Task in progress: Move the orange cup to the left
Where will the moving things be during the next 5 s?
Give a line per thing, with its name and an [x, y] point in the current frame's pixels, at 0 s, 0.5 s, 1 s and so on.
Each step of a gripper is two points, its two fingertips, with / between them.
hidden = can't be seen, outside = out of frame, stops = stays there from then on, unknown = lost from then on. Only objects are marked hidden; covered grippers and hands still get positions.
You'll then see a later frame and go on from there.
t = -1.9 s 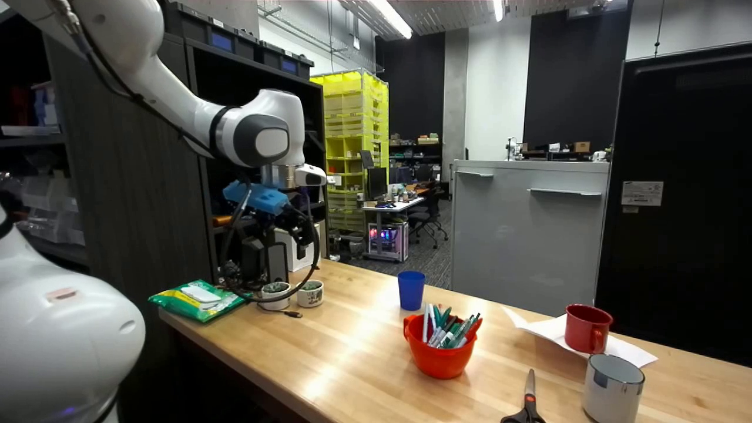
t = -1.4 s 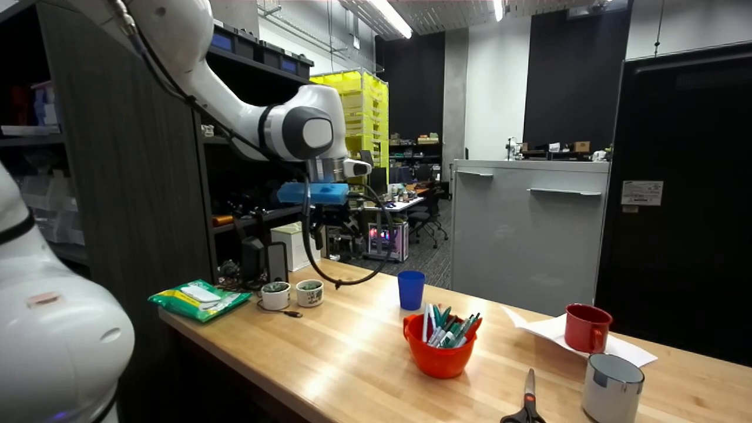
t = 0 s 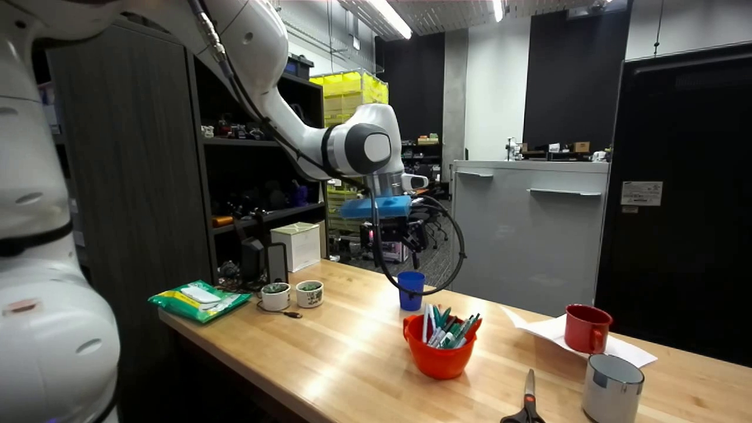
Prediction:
orange cup with pens: [441, 345] [441, 345] [441, 345] [441, 345] [441, 345] [441, 345] [445, 346] [453, 346] [455, 341] [454, 334] [450, 328]
gripper: [416, 268]/[380, 267] [434, 287]/[398, 284] [445, 310]/[407, 306] [444, 315]/[406, 311] [444, 321]/[405, 317] [444, 336]/[405, 332] [440, 347]/[406, 341] [429, 345]/[416, 343] [428, 338]/[418, 336] [429, 329]/[424, 329] [422, 321]/[418, 321]

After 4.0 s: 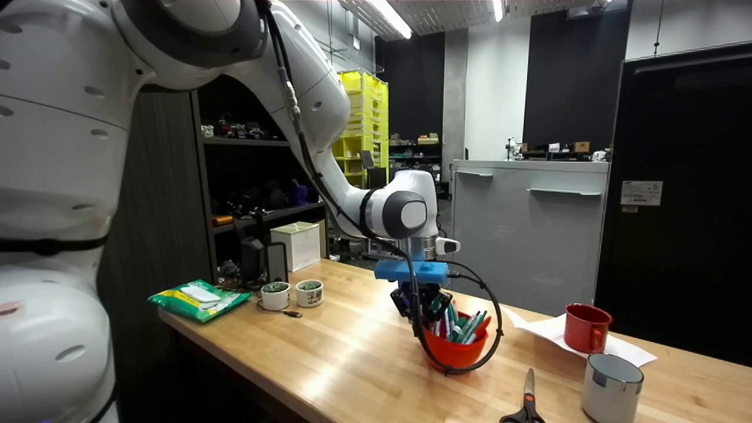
orange cup with pens: [455, 341] [454, 334] [450, 328] [420, 320] [365, 318] [315, 314] [305, 312] [304, 318] [304, 328] stops
gripper: [428, 338]/[418, 336] [429, 329]/[424, 329] [422, 321]/[418, 321] [394, 314]/[390, 314] [334, 318]/[330, 318] [293, 310]/[289, 310] [284, 308]/[280, 309] [283, 314]/[279, 315] [286, 320]/[279, 321] [299, 304]/[275, 307] [317, 276]/[287, 280]

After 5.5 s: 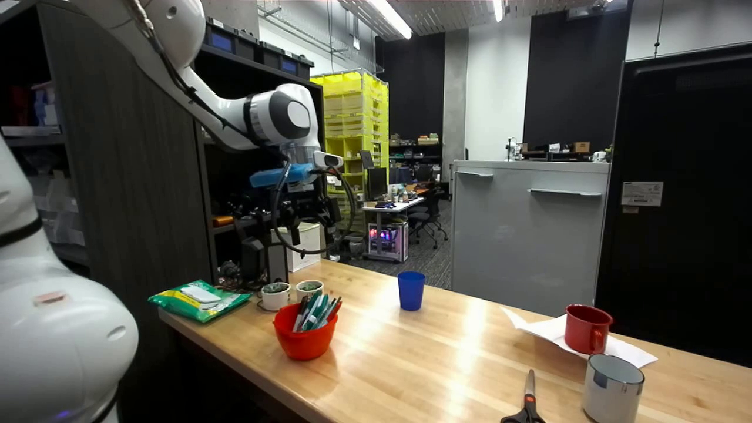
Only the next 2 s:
gripper: [329, 245]/[299, 246] [344, 236]/[314, 233] [372, 239]/[344, 234] [394, 240]/[367, 234] [397, 240]/[369, 234]

